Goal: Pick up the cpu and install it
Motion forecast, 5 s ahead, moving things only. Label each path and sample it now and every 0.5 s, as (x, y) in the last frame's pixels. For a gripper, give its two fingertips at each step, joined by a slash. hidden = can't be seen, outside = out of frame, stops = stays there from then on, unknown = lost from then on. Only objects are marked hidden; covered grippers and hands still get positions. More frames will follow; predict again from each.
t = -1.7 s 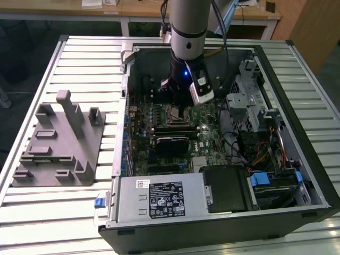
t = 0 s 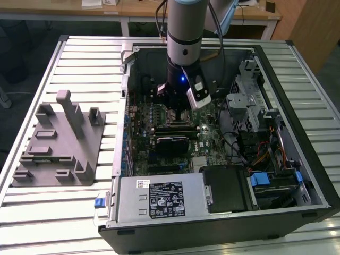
gripper: (174, 131)/(174, 131) (172, 133)/(172, 133) (169, 135)/(169, 135) (167, 137)/(167, 137) (166, 136)/(166, 136) (165, 136)/(165, 136) (165, 136)/(164, 136) (164, 134)/(164, 134) (164, 134)/(164, 134) (164, 132)/(164, 132) (164, 130)/(164, 130)

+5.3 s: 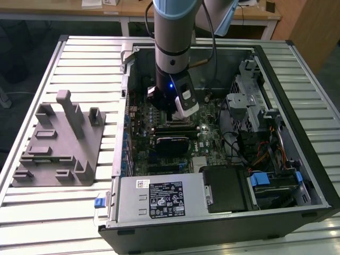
gripper: (164, 130)/(164, 130) (165, 127)/(164, 127) (165, 126)/(165, 126) (169, 126)/(169, 126) (170, 128)/(169, 128) (169, 130)/(169, 130) (168, 132)/(168, 132) (166, 134)/(165, 134) (165, 136)/(164, 136) stops

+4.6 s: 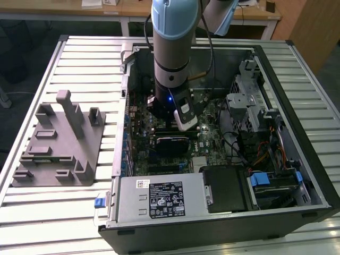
gripper: (163, 138)/(163, 138) (162, 137)/(162, 137) (161, 136)/(161, 136) (161, 136)/(161, 136) (160, 136)/(160, 136) (159, 136)/(159, 136) (158, 136)/(158, 136) (158, 136)/(158, 136) (158, 136)/(158, 136) (158, 134)/(158, 134) (158, 130)/(158, 130)

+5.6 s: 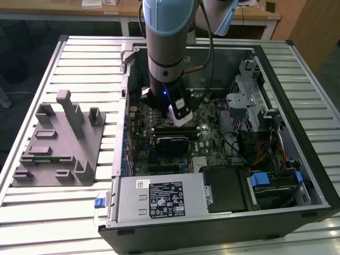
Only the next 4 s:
gripper: (159, 128)/(158, 128) (162, 128)/(162, 128) (167, 127)/(167, 127) (171, 128)/(171, 128) (174, 129)/(174, 129) (176, 128)/(176, 128) (177, 126)/(177, 126) (177, 123)/(177, 123) (177, 123)/(177, 123)

